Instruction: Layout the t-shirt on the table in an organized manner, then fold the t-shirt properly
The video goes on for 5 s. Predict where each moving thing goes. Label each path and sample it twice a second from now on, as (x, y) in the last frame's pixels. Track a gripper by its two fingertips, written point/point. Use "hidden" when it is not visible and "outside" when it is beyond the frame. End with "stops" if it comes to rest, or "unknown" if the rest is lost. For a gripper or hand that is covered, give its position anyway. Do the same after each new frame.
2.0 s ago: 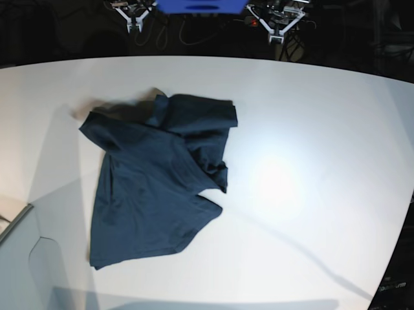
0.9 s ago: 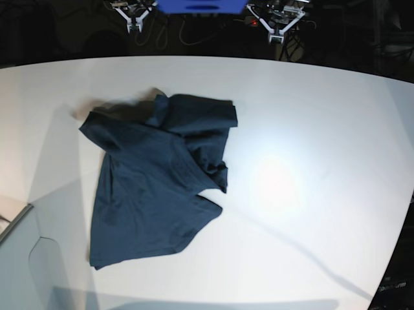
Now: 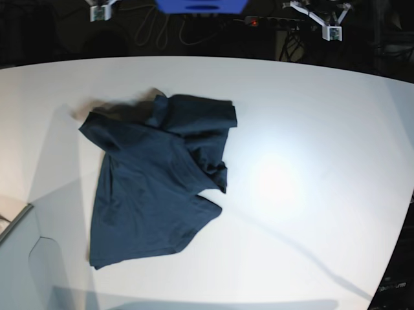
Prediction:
robot's left gripper: (311, 28)/(311, 28) (323, 71)/(323, 71) (332, 93)/(314, 93) (333, 96)/(315, 96) (332, 95)/(315, 95) (333, 95)/(315, 96) (334, 100)/(316, 100) (333, 99)/(315, 99) (333, 94)/(316, 94) stops
robot's right gripper: (113, 11)/(112, 11) (96, 76)/(90, 76) (127, 124)/(108, 125) (136, 107)/(118, 107) (137, 120)/(119, 121) (134, 142)/(115, 143) (153, 135)/(134, 137) (156, 140)/(138, 142) (177, 149)/(158, 154) (180, 154)/(163, 163) (191, 138)/(175, 147)

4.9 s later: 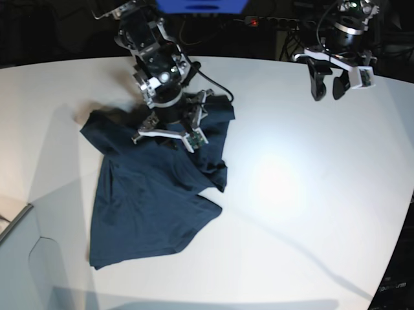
dark blue t-shirt: (155, 178) (155, 178) (155, 178) (152, 178) (152, 183) (149, 195) (150, 195) (150, 195) (149, 195) (163, 194) (192, 215)
robot's left gripper: (334, 94)/(317, 95) (334, 98)/(317, 99) (334, 98)/(317, 98) (334, 97)/(317, 98) (335, 107)/(318, 108) (334, 137)/(316, 138) (266, 152)/(248, 150) (239, 140)/(213, 134) (227, 143)/(213, 141) (271, 155)/(270, 155) (344, 207)/(343, 207)
robot's right gripper: (192, 137)/(176, 147) (185, 141)/(170, 150) (178, 152)/(176, 153) (138, 206)/(135, 207) (129, 246)/(125, 247) (115, 261)/(112, 261) (118, 241)/(114, 241) (117, 242)/(114, 242) (118, 239)/(114, 240) (108, 228)/(105, 229) (112, 227)/(109, 228)

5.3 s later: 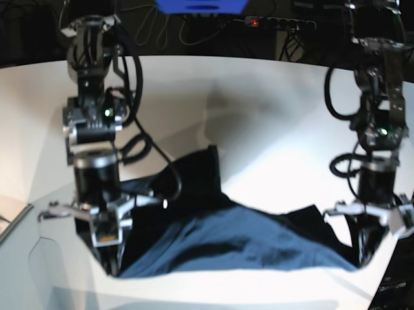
dark blue t-shirt: (207, 227) (217, 265) (220, 278) (212, 253) (209, 207) (196, 190) (181, 181) (176, 177) (174, 174) (174, 173) (169, 178)
robot's left gripper: (362, 258)/(360, 258) outside outside outside (347, 218)/(346, 218) (272, 176)/(270, 176) (164, 153)/(162, 152) (147, 139)/(128, 113) (236, 161)/(210, 137) (311, 174)/(283, 161) (313, 169)/(283, 159)
robot's right gripper: (115, 267)/(111, 268) outside outside outside (111, 243)/(108, 244) (97, 182)/(81, 186) (56, 178)/(35, 178) (74, 181)/(51, 183) (135, 160)/(113, 166) (149, 127)/(126, 135) (141, 132)/(132, 135)

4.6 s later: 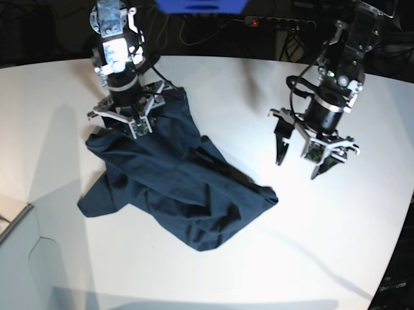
dark blue t-shirt: (173, 173) (168, 180) (162, 186) (149, 193) (137, 196) (140, 194) (145, 193) (162, 191) (197, 185) (210, 185) (207, 187)
robot's left gripper: (311, 175)/(282, 162) (313, 167)/(284, 156) (295, 164)/(265, 154) (267, 154)/(239, 142) (249, 160)/(221, 149) (220, 150)/(194, 139) (222, 153)/(201, 145) (265, 176)/(263, 175) (349, 202)/(347, 202) (355, 203)/(353, 202) (333, 203)/(330, 202)
robot's right gripper: (151, 124)/(128, 132) (136, 134)/(136, 135) (98, 198)/(97, 198) (43, 245)/(42, 245) (5, 249)/(4, 249) (12, 244)/(12, 244) (14, 239)/(13, 238) (24, 214)/(23, 214) (73, 185)/(72, 185) (94, 199)/(93, 199) (100, 235)/(99, 235)

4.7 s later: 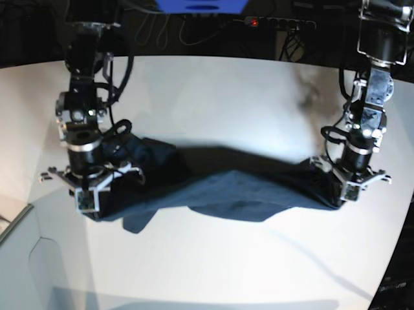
dark blue t-shirt: (207, 187) (208, 187) (208, 187) (208, 187) (208, 187) (207, 187) (205, 187) (206, 187) (211, 187) (202, 230) (189, 282)
robot's left gripper: (341, 203)/(339, 202) (343, 209)/(323, 203) (362, 177)/(331, 174) (346, 167)/(316, 170) (346, 169)/(317, 172) (340, 176)/(324, 178) (333, 179)/(333, 179) (375, 198)/(374, 198) (400, 175)/(400, 176) (355, 289)/(354, 289) outside
robot's right gripper: (97, 216)/(96, 216) (99, 240)/(98, 240) (100, 237)/(99, 237) (101, 231)/(100, 231) (101, 229)/(100, 229) (97, 229)/(96, 229) (90, 227)/(89, 227) (79, 216)/(78, 216) (77, 185)/(76, 185) (61, 303)/(60, 303) outside

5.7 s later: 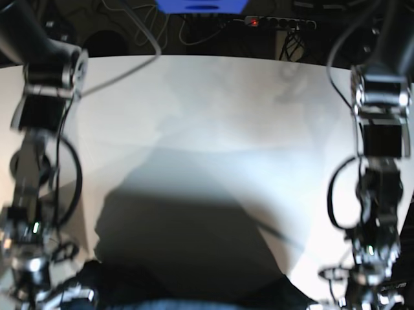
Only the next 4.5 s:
dark blue t-shirt: (191, 302) (205, 260) (219, 219) (233, 184) (250, 178) (260, 174) (258, 175) stops
robot's left gripper: outside (358, 190)/(358, 190) (386, 163)/(386, 163) (387, 149)/(386, 149) outside outside outside outside outside outside
robot's right gripper: outside (93, 185)/(92, 185) (117, 117)/(116, 117) (117, 104)/(97, 109) (117, 122)/(98, 125) (173, 119)/(155, 124) (167, 135)/(151, 139) (89, 160)/(83, 160) (152, 140)/(130, 144) (151, 134)/(129, 138)

